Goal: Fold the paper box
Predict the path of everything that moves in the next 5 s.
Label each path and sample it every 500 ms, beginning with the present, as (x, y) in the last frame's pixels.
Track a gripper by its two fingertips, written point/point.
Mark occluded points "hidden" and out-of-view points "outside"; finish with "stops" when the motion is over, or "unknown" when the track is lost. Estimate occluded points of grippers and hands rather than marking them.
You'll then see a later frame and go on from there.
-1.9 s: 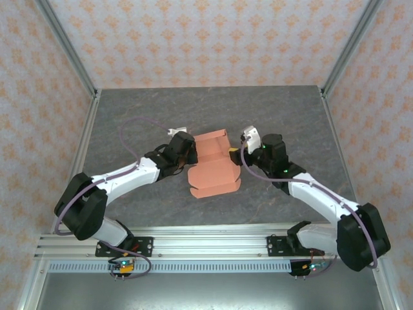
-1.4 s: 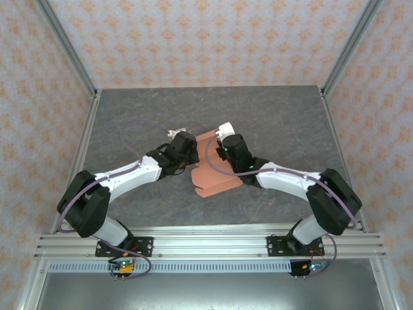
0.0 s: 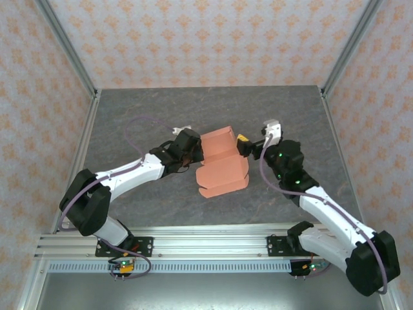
salmon-pink paper box: (222, 162) (214, 161) (215, 165) (215, 166) (215, 168) (215, 168) (215, 167) (215, 167) (216, 159) (211, 150) (207, 141)
robot's left gripper: (198, 151)/(198, 151) (196, 145)/(196, 145) (198, 146)/(198, 146) (198, 147)/(199, 147) (200, 148)/(200, 148) (200, 148)/(200, 148) (200, 147)/(200, 147) (200, 147)/(201, 147) (197, 148)/(197, 148) (184, 146)/(184, 146) (182, 146)/(182, 146)
robot's right gripper: (240, 136)/(263, 128) (229, 155)/(243, 141) (231, 152)/(238, 142) (230, 158)/(236, 147) (230, 158)/(233, 151) (229, 157)/(234, 146) (230, 148)/(233, 143) (229, 147)/(232, 141) (234, 138)/(248, 131) (231, 148)/(243, 152) (220, 154)/(222, 155)

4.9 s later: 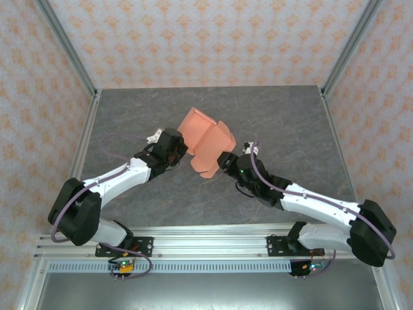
salmon-pink paper box: (206, 142) (214, 138) (226, 145) (222, 160) (221, 163) (220, 166) (217, 161) (218, 148) (222, 142) (222, 141) (222, 138)
robot's left gripper: (182, 146)/(182, 146) (181, 151)/(191, 138) (174, 144)/(193, 139) (174, 144)/(194, 150) (190, 162)/(204, 165) (199, 168)/(204, 169) (198, 160)/(204, 159) (196, 154)/(202, 151) (200, 151)/(206, 148) (199, 150)/(206, 148) (200, 147)/(206, 145)
robot's right gripper: (221, 155)/(227, 158) (227, 148)/(227, 148) (242, 136)/(242, 136) (242, 154)/(242, 154) (239, 156)/(239, 156) (237, 157)/(237, 157) (243, 140)/(261, 133) (235, 164)/(247, 164) (224, 151)/(230, 152) (222, 149)/(230, 150) (230, 153)/(237, 155)

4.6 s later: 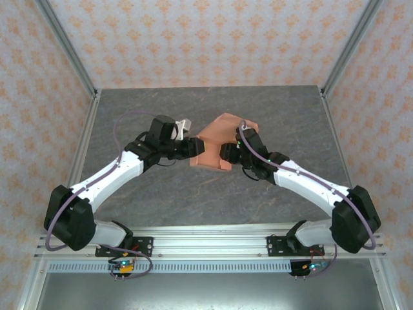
salmon-pink paper box: (222, 141) (222, 138) (221, 135) (222, 137) (221, 134) (219, 127) (218, 121) stops
robot's left gripper: (199, 150)/(206, 148) (200, 147)/(207, 144) (200, 144)/(206, 142) (201, 144)/(207, 142) (203, 140)/(208, 136) (204, 136)/(207, 130) stops
robot's right gripper: (223, 149)/(232, 150) (229, 154)/(236, 156) (223, 151)/(226, 151) (224, 150)/(230, 150) (237, 137)/(247, 149) (241, 131)/(236, 149) (234, 120)/(228, 132) (233, 122)/(229, 130) (234, 123)/(230, 134) (240, 130)/(237, 138) (241, 129)/(237, 140)

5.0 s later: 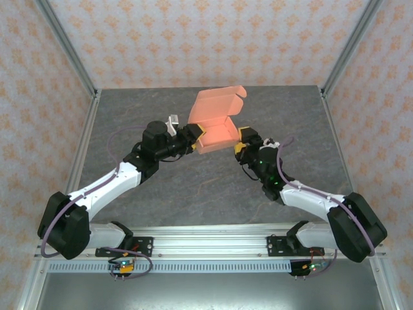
salmon-pink paper box: (216, 120) (214, 121) (213, 120) (214, 122) (218, 134) (221, 151) (217, 151) (213, 154) stops
robot's left gripper: (202, 137)/(205, 131) (200, 138)/(203, 131) (200, 137)/(203, 131) (200, 138)/(202, 131) (200, 147)/(205, 142) (204, 158)/(210, 155) (192, 158)/(204, 154) (172, 156)/(191, 152) (178, 144)/(195, 144) (183, 143)/(194, 145) (187, 144)/(194, 145)
robot's right gripper: (240, 128)/(237, 139) (233, 128)/(231, 135) (233, 123)/(229, 134) (230, 123)/(227, 131) (238, 133)/(243, 144) (242, 146)/(257, 152) (260, 126)/(274, 140) (251, 121)/(267, 135) (235, 125)/(248, 136) (226, 139)/(238, 141) (226, 143)/(233, 144)

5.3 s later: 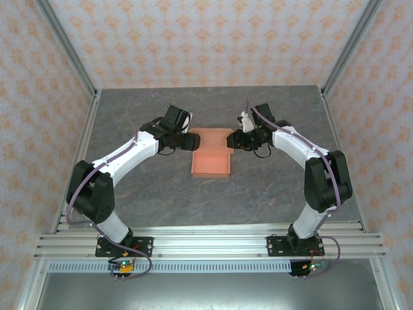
salmon-pink paper box: (212, 152) (212, 152) (213, 152) (215, 158) (214, 156) (214, 156) (214, 157) (214, 158) (216, 162) (218, 166) (218, 170)
robot's left gripper: (183, 140)/(196, 142) (185, 141)/(193, 143) (194, 144)/(198, 145) (195, 161)/(200, 161) (187, 154)/(202, 154) (165, 146)/(184, 133) (185, 145)/(194, 132) (195, 147)/(201, 138) (199, 155)/(204, 148) (192, 161)/(199, 155) (184, 165)/(194, 162)
robot's right gripper: (227, 145)/(233, 146) (227, 144)/(233, 145) (226, 146)/(231, 147) (230, 159)/(235, 160) (236, 160)/(246, 166) (246, 131)/(255, 147) (235, 133)/(241, 148) (229, 135)/(233, 147) (230, 145)/(235, 155) (238, 153)/(246, 164) (236, 151)/(250, 159)

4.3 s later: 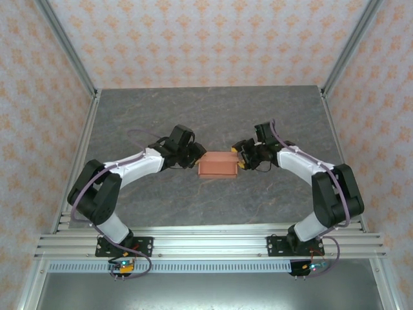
salmon-pink paper box: (217, 165) (218, 168) (218, 172) (218, 173) (220, 172) (220, 169) (219, 166) (220, 164) (221, 166) stops
robot's left gripper: (199, 159)/(204, 153) (186, 164)/(195, 160) (181, 167)/(192, 165) (179, 159)/(194, 157) (193, 174)/(202, 173) (196, 170)/(200, 169) (196, 170)/(201, 169) (196, 158)/(210, 172) (200, 165)/(207, 183) (207, 166)/(210, 174) (205, 164)/(206, 173)
robot's right gripper: (233, 151)/(238, 161) (242, 153)/(254, 163) (226, 159)/(242, 162) (229, 169)/(245, 172) (234, 162)/(248, 167) (232, 162)/(244, 170) (225, 158)/(231, 165) (231, 156)/(235, 165) (232, 161)/(235, 170) (232, 159)/(238, 175) (242, 147)/(253, 157)

